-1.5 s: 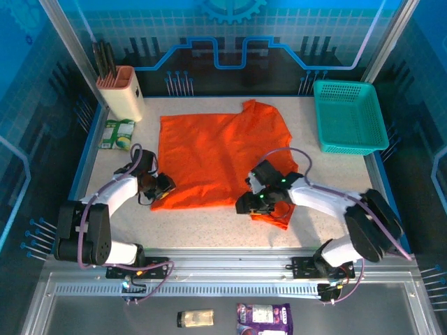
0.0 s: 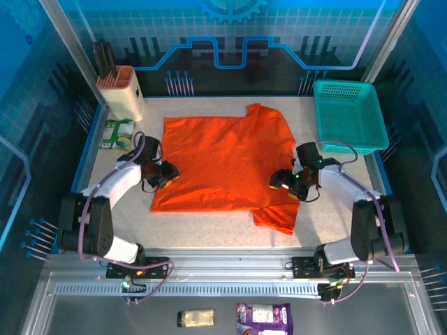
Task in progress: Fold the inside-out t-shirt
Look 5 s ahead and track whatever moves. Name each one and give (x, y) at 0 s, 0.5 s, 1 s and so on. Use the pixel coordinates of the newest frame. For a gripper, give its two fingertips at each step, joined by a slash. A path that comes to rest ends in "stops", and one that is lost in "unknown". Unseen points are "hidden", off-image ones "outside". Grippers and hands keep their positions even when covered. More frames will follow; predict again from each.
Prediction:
orange t-shirt: (228, 165) (228, 169) (228, 173) (228, 175) (228, 175) (228, 175) (225, 178) stops
robot's left gripper: (171, 181)/(177, 177) (168, 201)/(174, 196) (175, 174)/(180, 170) (194, 154)/(198, 151) (194, 157)/(199, 154) (194, 159)/(199, 156) (193, 163)/(198, 160) stops
robot's right gripper: (272, 186)/(288, 194) (280, 193)/(296, 203) (278, 167)/(292, 175) (271, 119)/(279, 122) (271, 119)/(277, 120) (271, 116)/(271, 116) (249, 138)/(255, 138) (251, 137)/(257, 139) (250, 148)/(256, 150) (250, 150)/(255, 152) (253, 146)/(254, 146)

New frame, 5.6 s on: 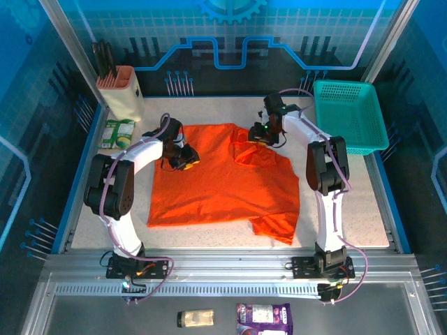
robot's left gripper: (193, 165)/(198, 162) (193, 165)/(198, 162) (192, 166)/(197, 163) (188, 163)/(193, 160) (180, 172)/(186, 170) (174, 192)/(179, 189) (169, 191)/(175, 188) (154, 209)/(160, 204) (149, 224)/(154, 219) (147, 228)/(152, 222) (150, 225)/(153, 222)
robot's right gripper: (250, 141)/(258, 144) (249, 147)/(257, 149) (253, 141)/(253, 142) (282, 105)/(293, 105) (266, 127)/(276, 130) (269, 129)/(278, 137) (275, 127)/(285, 134) (268, 142)/(280, 147) (269, 185)/(282, 190) (270, 199)/(284, 204) (278, 230)/(292, 233)

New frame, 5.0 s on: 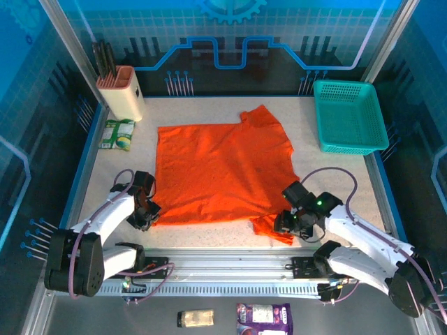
orange t-shirt: (228, 174) (228, 174) (228, 174) (228, 174) (227, 174) (226, 172) (228, 166) stops
robot's left gripper: (150, 225)/(153, 222) (150, 225)/(154, 221) (150, 231)/(154, 226) (152, 232)/(155, 228) (152, 225)/(152, 225) (149, 215)/(149, 215) (152, 193)/(152, 192) (156, 181)/(156, 181) stops
robot's right gripper: (278, 229)/(292, 233) (283, 241)/(295, 245) (287, 241)/(291, 242) (287, 240)/(290, 241) (292, 237)/(292, 237) (292, 214)/(292, 214) (287, 185)/(287, 185) (283, 171)/(284, 171) (282, 166)/(283, 166) (278, 163)/(278, 163) (278, 161)/(278, 162)

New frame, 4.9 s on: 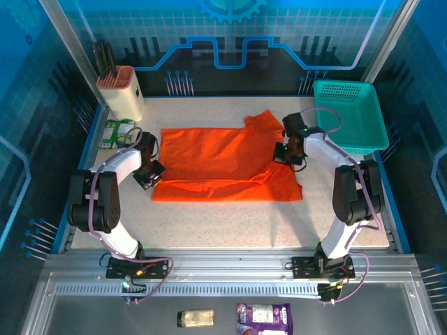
orange t-shirt: (228, 163) (228, 163) (229, 166) (230, 170) (230, 172) (229, 173) (229, 173) (229, 173) (230, 173) (230, 173) (231, 179)
robot's left gripper: (157, 182)/(157, 182) (148, 174)/(152, 170) (165, 190)/(169, 187) (161, 196)/(164, 193) (159, 202)/(162, 198) (164, 190)/(168, 186) (170, 187)/(174, 184) (173, 187)/(177, 184) (172, 184)/(176, 182) (172, 184)/(175, 181) (168, 196)/(171, 194)
robot's right gripper: (278, 162)/(279, 162) (276, 155)/(286, 158) (264, 176)/(281, 183) (277, 186)/(293, 197) (274, 190)/(292, 201) (244, 179)/(259, 190) (239, 166)/(252, 176) (237, 171)/(249, 181) (248, 164)/(261, 174) (265, 164)/(278, 176) (272, 173)/(285, 185)

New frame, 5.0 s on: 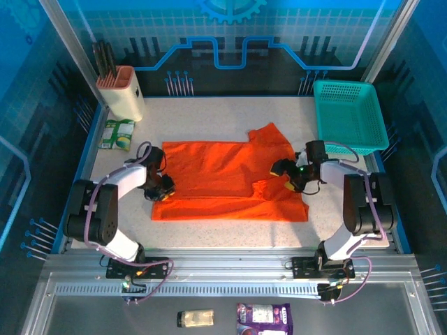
robot's left gripper: (168, 196)/(171, 194) (166, 202)/(170, 199) (160, 207)/(163, 204) (159, 178)/(165, 174) (154, 146)/(159, 144) (157, 150)/(162, 149) (157, 152)/(162, 150) (161, 150)/(162, 150) stops
robot's right gripper: (272, 173)/(284, 185) (274, 182)/(287, 194) (268, 181)/(281, 192) (271, 164)/(286, 172) (273, 152)/(289, 159) (274, 152)/(289, 159) (273, 153)/(289, 159) (274, 143)/(287, 145) (273, 129)/(278, 129) (267, 129)/(271, 129) (269, 130)/(269, 130)

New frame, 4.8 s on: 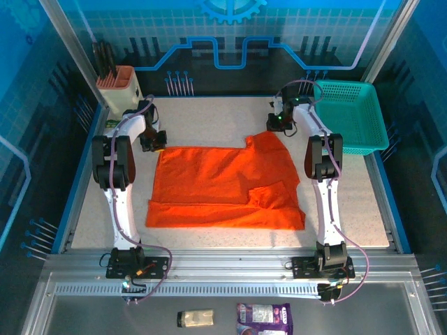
orange t-shirt: (227, 186) (227, 182) (226, 174) (226, 180) (226, 185) (226, 191) stops
robot's left gripper: (162, 150)/(162, 150) (161, 146)/(161, 146) (157, 136)/(157, 136) (155, 152)/(155, 152) (152, 165)/(152, 165) (151, 174)/(151, 174) (150, 187)/(151, 187) (143, 185)/(149, 181) (151, 187)/(158, 183) (148, 192)/(155, 186) (149, 192)/(156, 186)
robot's right gripper: (268, 130)/(269, 130) (273, 119)/(273, 119) (278, 117)/(278, 117) (284, 135)/(285, 136) (289, 161)/(290, 161) (292, 173)/(292, 173) (293, 184)/(293, 184) (290, 191)/(297, 193) (279, 187)/(287, 189) (287, 207)/(294, 211) (283, 211)/(288, 214)

